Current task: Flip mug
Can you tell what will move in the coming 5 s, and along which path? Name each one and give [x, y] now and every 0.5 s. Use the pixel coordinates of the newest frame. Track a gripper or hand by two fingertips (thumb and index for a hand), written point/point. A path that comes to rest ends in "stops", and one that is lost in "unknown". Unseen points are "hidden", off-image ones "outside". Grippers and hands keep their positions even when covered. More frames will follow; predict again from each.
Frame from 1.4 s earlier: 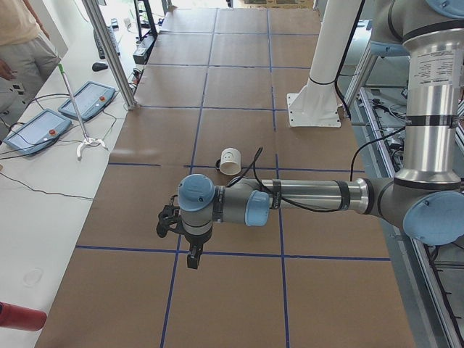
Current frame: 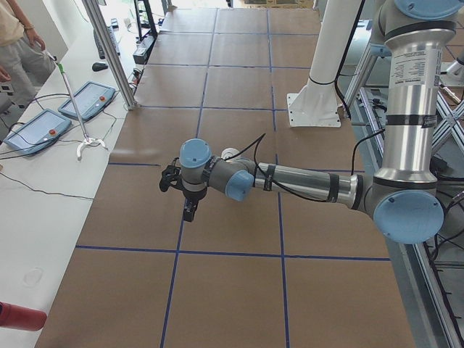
white mug with black handle: [230, 161] [230, 161] [230, 161] [230, 161] [230, 161] [230, 161] [225, 148] [219, 132] [215, 118] [219, 108] [222, 100]
black robot gripper: [187, 221]/[189, 217] [205, 205]/[206, 198] [223, 189]/[224, 179] [231, 177]/[231, 167] [231, 167]/[231, 159] [231, 158]/[231, 152] [225, 145]/[226, 139] [220, 131]/[220, 126] [215, 118]/[216, 113] [218, 104]/[219, 100] [221, 95]/[222, 91]
human hand on the left: [9, 75]/[10, 80] [7, 58]/[7, 61] [6, 40]/[4, 43] [4, 32]/[2, 35] [3, 31]/[1, 35] [2, 31]/[1, 35] outside outside outside outside [3, 29]/[2, 33]
human hand on the right: [33, 45]/[42, 50] [42, 38]/[49, 43] [52, 31]/[56, 36] [57, 28]/[60, 33] [57, 28]/[61, 33] [58, 28]/[62, 33] [58, 29]/[62, 33] [58, 29]/[62, 33] [58, 29]/[63, 33] [59, 28]/[64, 32] [58, 24]/[62, 29]

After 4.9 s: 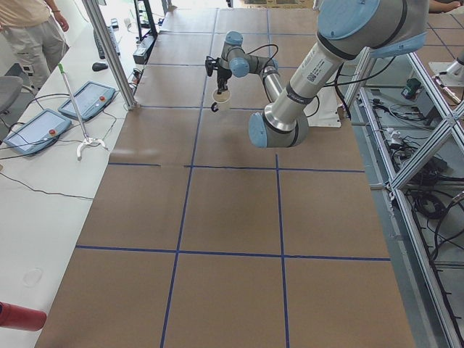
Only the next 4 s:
black robot gripper: [220, 95]/[221, 91] [221, 95]/[222, 91] [222, 94]/[224, 91] [215, 104]/[217, 100] [191, 138]/[189, 133] [176, 221]/[173, 218] [179, 241]/[176, 237] [185, 250]/[184, 246] [188, 253]/[186, 249]
human hand on the left: [3, 28]/[1, 32] [5, 30]/[4, 35] [7, 31]/[7, 37] [9, 32]/[9, 39] outside [6, 55]/[9, 59] [11, 59]/[14, 64] [18, 64]/[21, 70] [24, 67]/[28, 73]
human hand on the right: [60, 27]/[65, 31] [52, 18]/[56, 21] [44, 9]/[48, 11] [38, 3]/[43, 5] [40, 5]/[42, 9] [51, 23]/[57, 28] [51, 31]/[56, 36] [49, 37]/[53, 42] [43, 42]/[48, 47]

